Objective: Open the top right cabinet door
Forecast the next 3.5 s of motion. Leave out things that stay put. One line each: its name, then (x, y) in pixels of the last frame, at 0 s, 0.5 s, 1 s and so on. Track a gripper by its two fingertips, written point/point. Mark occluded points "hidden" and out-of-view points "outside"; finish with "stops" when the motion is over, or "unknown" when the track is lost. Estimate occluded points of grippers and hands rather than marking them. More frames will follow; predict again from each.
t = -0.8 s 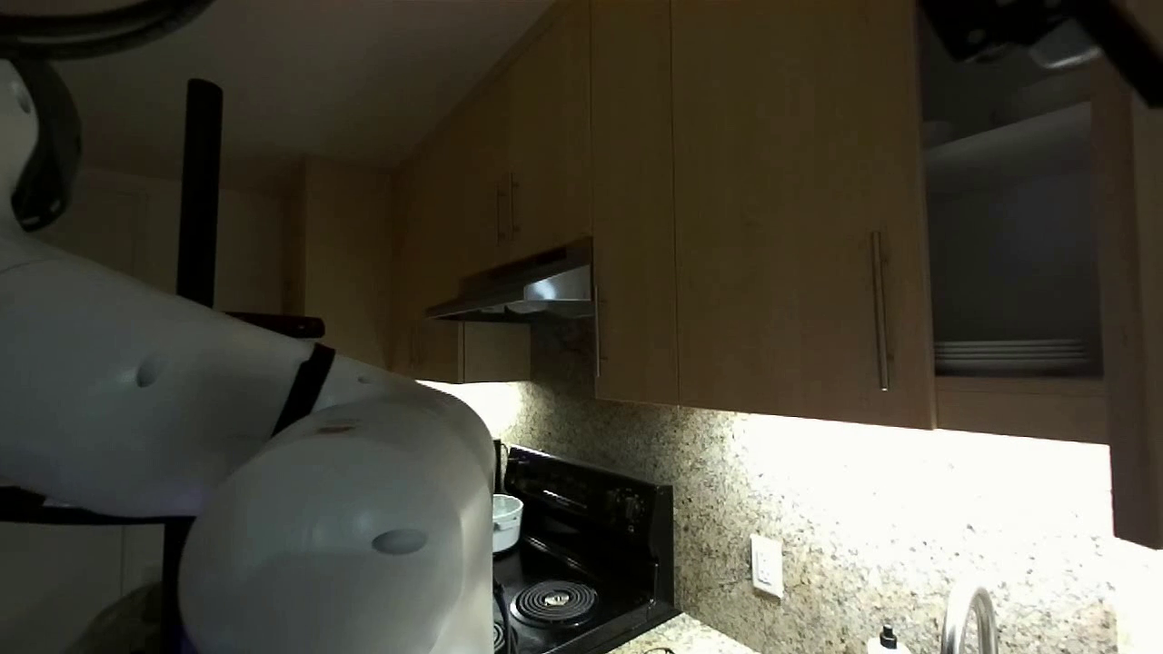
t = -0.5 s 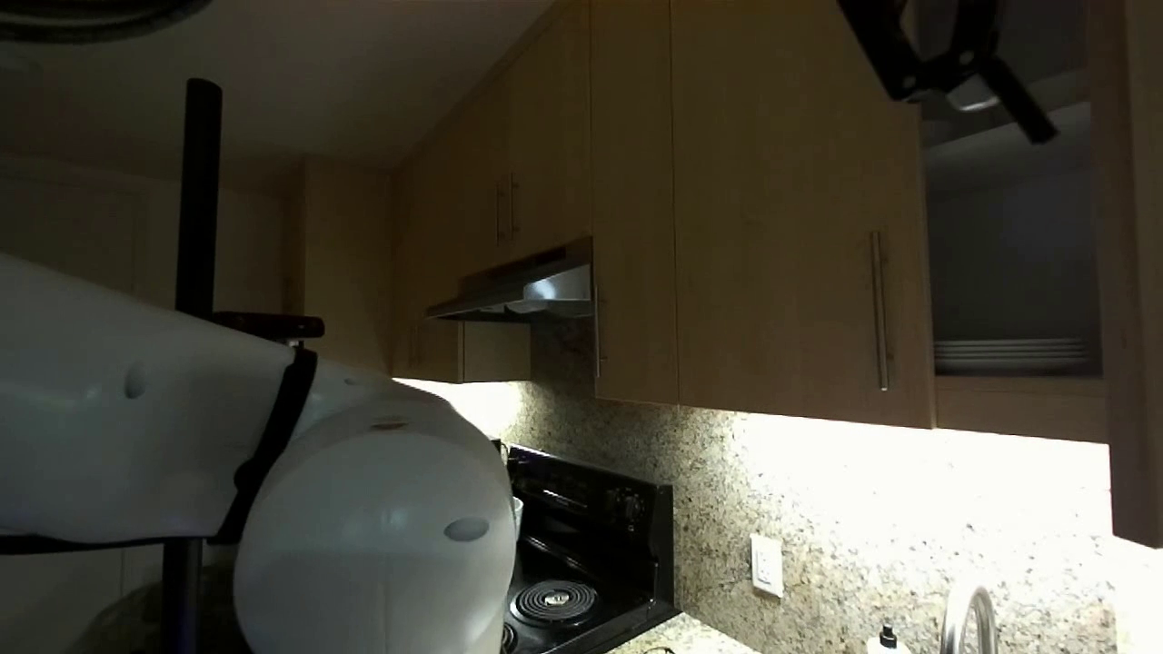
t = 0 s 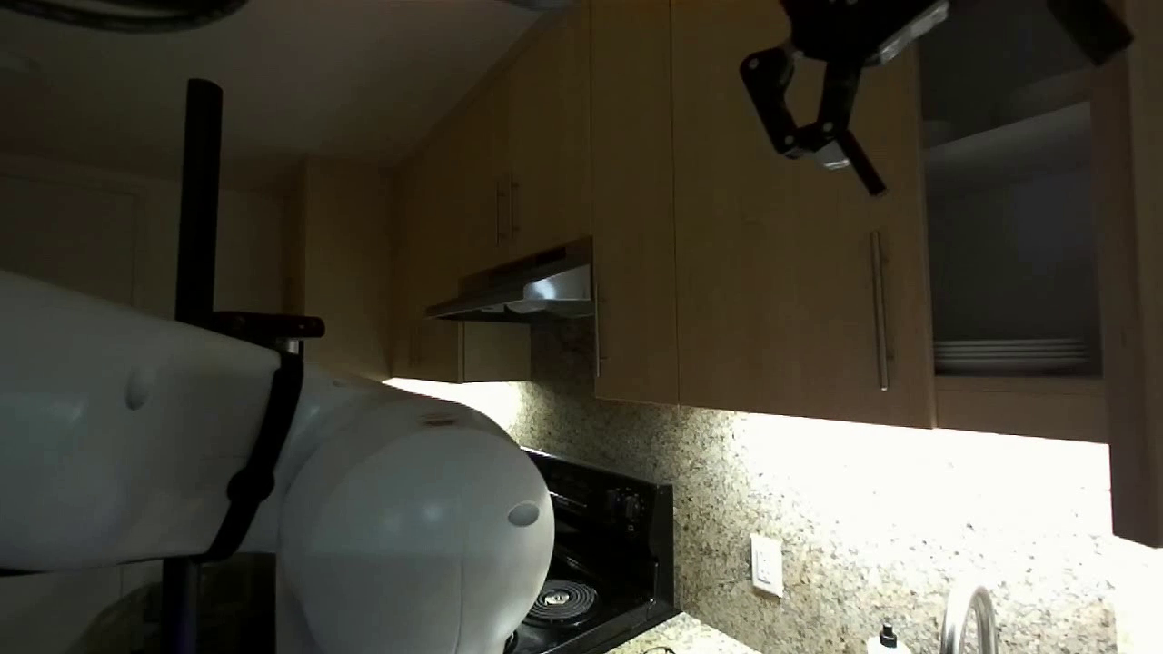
gripper: (1111, 58)/(895, 188) (963, 81)/(800, 189) (886, 95)/(762, 182) (864, 157)/(769, 224) (870, 165)/(775, 229) (839, 237)/(747, 270) (814, 240)/(747, 266) (823, 258)/(764, 279)

